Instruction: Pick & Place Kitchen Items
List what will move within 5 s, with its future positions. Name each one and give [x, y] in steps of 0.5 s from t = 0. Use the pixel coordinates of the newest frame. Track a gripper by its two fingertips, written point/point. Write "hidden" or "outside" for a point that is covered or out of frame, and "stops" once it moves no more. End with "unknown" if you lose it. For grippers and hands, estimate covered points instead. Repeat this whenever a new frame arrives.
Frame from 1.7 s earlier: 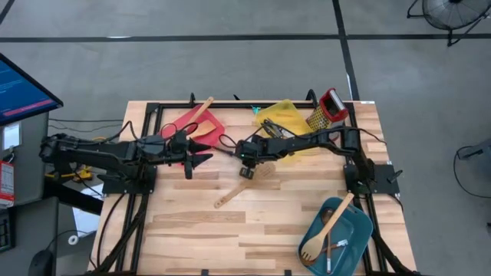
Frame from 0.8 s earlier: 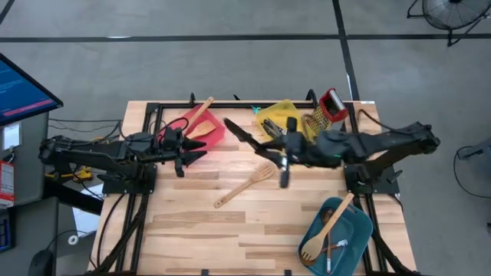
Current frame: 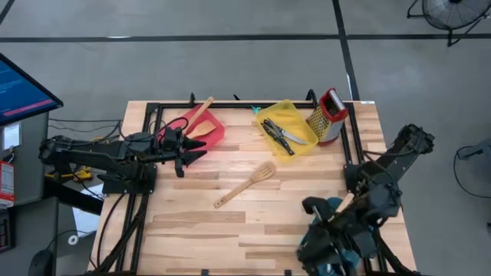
black knife: hidden hidden [262, 142] [254, 122] [246, 107] [268, 109] [288, 123] [295, 127] [294, 129] stops
robot's right gripper: [301, 266]/[298, 261] [289, 250]/[288, 245] [281, 151]/[284, 148] [270, 121]/[272, 119] [269, 116]/[270, 114] [292, 123]/[294, 122] [285, 136]/[287, 134] [292, 139]/[294, 137] stops

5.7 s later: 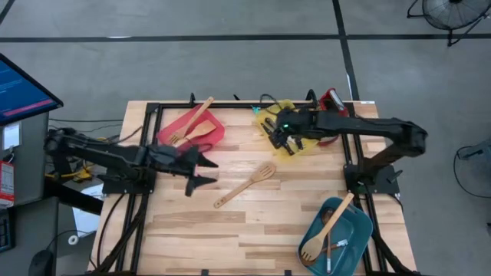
slotted wooden spoon: [246, 184] [246, 184] [246, 184] [246, 184] [246, 184] [247, 188] [249, 188] [247, 175] [232, 161] [211, 154] [199, 151]
robot's left gripper: [218, 166]/[217, 178] [222, 177]/[225, 189] [234, 184]/[237, 196] [235, 185]/[239, 196] [235, 187]/[239, 197] [236, 192]/[236, 194] [237, 191]/[238, 193] [235, 179]/[235, 182] [224, 171]/[225, 173] [202, 161]/[201, 163] [189, 163]/[187, 166]
robot's right gripper: [275, 130]/[284, 124] [282, 134]/[289, 126] [278, 149]/[284, 140] [277, 155]/[283, 146] [277, 155]/[283, 145] [277, 155]/[283, 146] [277, 162]/[282, 152] [281, 166]/[284, 154] [288, 166]/[291, 153] [288, 170]/[290, 156] [271, 170]/[274, 155]

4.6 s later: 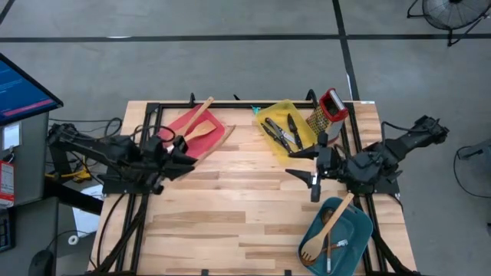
slotted wooden spoon: [206, 153] [197, 150] [196, 150] [208, 154] [221, 152] [228, 151] [231, 150] [233, 148] [256, 139] [283, 153] [302, 173]
robot's left gripper: [198, 162]/[196, 165] [187, 163]/[185, 166] [186, 162]/[184, 165] [203, 158]/[202, 162] [211, 157]/[211, 160] [219, 155]/[219, 159] [222, 155]/[222, 159] [222, 155]/[222, 159] [224, 155]/[223, 166] stops
robot's right gripper: [286, 170]/[289, 156] [266, 169]/[270, 154] [244, 151]/[250, 137] [226, 150]/[234, 131] [222, 155]/[228, 133] [221, 158]/[226, 136] [222, 155]/[225, 140] [223, 152]/[224, 146] [240, 139]/[242, 134] [277, 154]/[278, 149] [294, 172]/[294, 167]

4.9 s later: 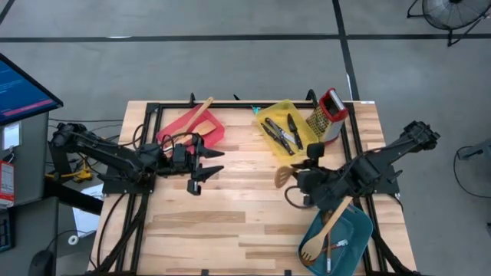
slotted wooden spoon: [298, 171] [322, 181] [344, 197] [366, 221] [382, 226] [391, 227] [381, 226] [372, 225] [364, 224] [347, 238] [343, 242]
robot's right gripper: [290, 170]/[291, 165] [318, 179]/[318, 174] [341, 206]/[341, 202] [369, 229]/[368, 224] [386, 229]/[384, 224] [397, 232]/[394, 227] [380, 230]/[377, 225] [371, 228]/[368, 223] [369, 226]/[366, 221] [367, 225]/[364, 219] [355, 228]/[352, 219]

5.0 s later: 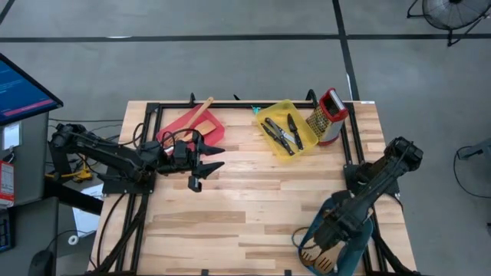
robot's left gripper: [225, 152]/[224, 163] [199, 148]/[198, 153] [190, 159]/[190, 159] [202, 154]/[202, 154] [204, 154]/[204, 154] [197, 137]/[197, 137] [199, 138]/[199, 138] [200, 139]/[200, 139] [198, 147]/[198, 147] [196, 149]/[196, 149] [194, 178]/[194, 178]
robot's right gripper: [355, 228]/[352, 219] [300, 188]/[300, 183] [313, 144]/[313, 144] [308, 151]/[308, 150] [305, 153]/[305, 153] [316, 147]/[316, 147] [321, 148]/[321, 148] [311, 153]/[311, 153] [309, 150]/[310, 149] stops

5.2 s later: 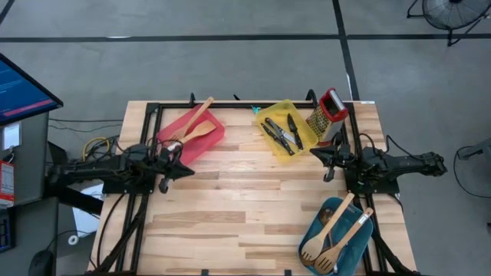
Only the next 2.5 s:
robot's left gripper: [194, 174]/[194, 174] [197, 164]/[197, 165] [196, 164]/[196, 164] [191, 160]/[191, 160] stops

